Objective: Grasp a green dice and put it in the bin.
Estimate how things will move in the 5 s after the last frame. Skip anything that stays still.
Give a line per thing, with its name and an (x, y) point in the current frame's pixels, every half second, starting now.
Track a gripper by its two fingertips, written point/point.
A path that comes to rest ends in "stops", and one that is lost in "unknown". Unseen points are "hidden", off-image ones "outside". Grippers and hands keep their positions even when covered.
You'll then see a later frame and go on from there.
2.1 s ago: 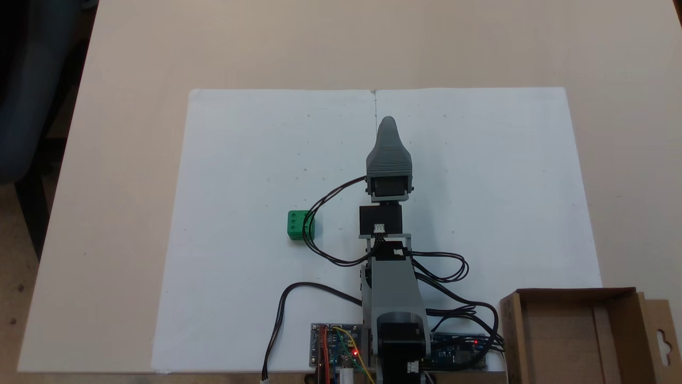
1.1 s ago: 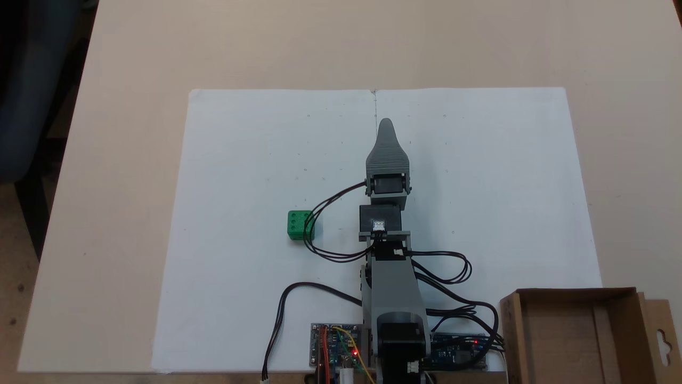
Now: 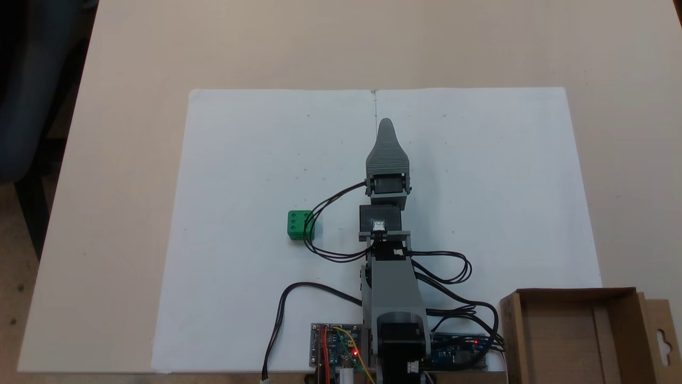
gray robot gripper: (386, 119)/(386, 128) (374, 112)/(375, 124) (371, 98)/(372, 133) (358, 159)/(356, 209) (345, 177)/(344, 227) (333, 185)/(333, 230) (322, 193)/(322, 233) (314, 196)/(313, 236) (306, 200)/(304, 238) (304, 202)/(303, 240) (303, 204)/(303, 242)

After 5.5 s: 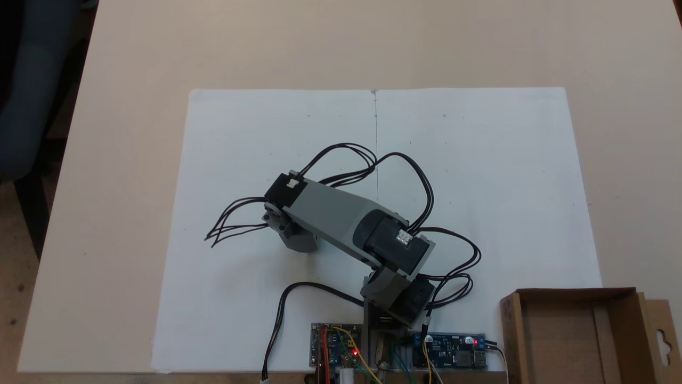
gray robot gripper: (302, 206)/(304, 243) (302, 210)/(304, 243) (302, 215)/(304, 242) (301, 217)/(303, 241) (297, 211)/(298, 234) (353, 166)/(350, 189) (420, 136)/(413, 157) (535, 182)/(515, 194) (621, 289)/(594, 289) (606, 340)/(579, 337) (616, 322)/(576, 321)

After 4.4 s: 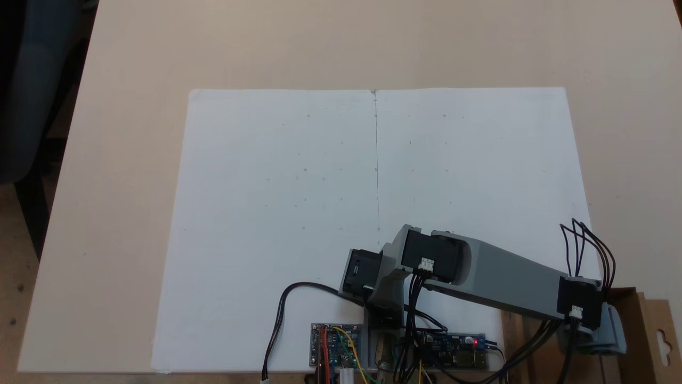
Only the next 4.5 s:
gray robot gripper: (605, 338)/(581, 336) (610, 346)/(570, 341) (642, 227)/(600, 239) (569, 149)/(540, 174) (425, 96)/(420, 133) (391, 92)/(390, 113) (388, 126)/(388, 135) (388, 123)/(388, 132) stops

